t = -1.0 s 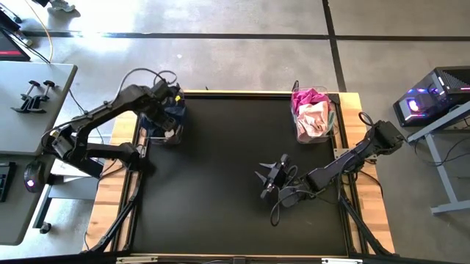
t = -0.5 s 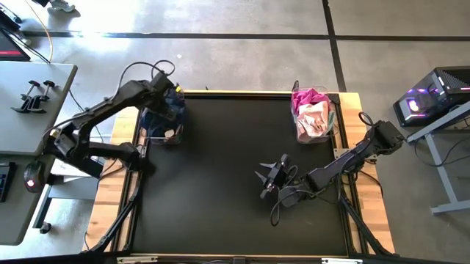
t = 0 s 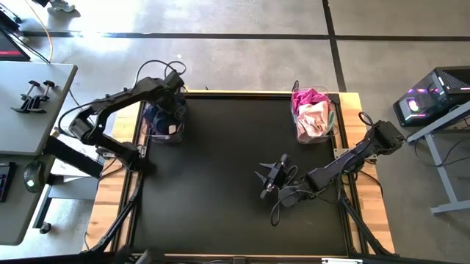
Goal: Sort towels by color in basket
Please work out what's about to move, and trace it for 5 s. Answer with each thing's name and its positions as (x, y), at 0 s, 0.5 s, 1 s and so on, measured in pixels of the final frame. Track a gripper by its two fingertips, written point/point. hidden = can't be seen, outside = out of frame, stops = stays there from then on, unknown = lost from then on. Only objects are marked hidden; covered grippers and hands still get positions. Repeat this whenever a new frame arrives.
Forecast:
left gripper: (177, 107)/(173, 111) (167, 105)/(162, 109) (166, 104)/(160, 109) (174, 104)/(165, 111) (174, 119)/(168, 128) (175, 134)/(170, 145) (178, 147)/(172, 158) (180, 144)/(177, 155) (181, 140)/(179, 152) (193, 140)/(191, 151) (198, 139)/(197, 149)
right gripper: (255, 172)/(259, 164) (255, 172)/(259, 164) (255, 171)/(259, 163) (254, 171)/(258, 163) (254, 172)/(258, 163) (253, 172)/(258, 163) (279, 171)/(281, 160) (289, 161)/(289, 150) (293, 154)/(293, 144) (302, 153)/(310, 137) (304, 162)/(316, 138)

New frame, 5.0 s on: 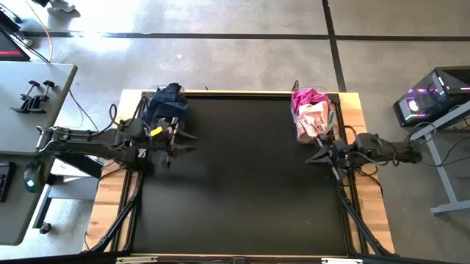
left gripper: (198, 139)/(197, 149) (181, 139)/(177, 150) (178, 139)/(174, 150) (182, 143)/(180, 154) (186, 147)/(185, 157) stops
right gripper: (304, 162)/(316, 138) (300, 165)/(311, 140) (297, 163)/(312, 138) (296, 159)/(311, 140) stops

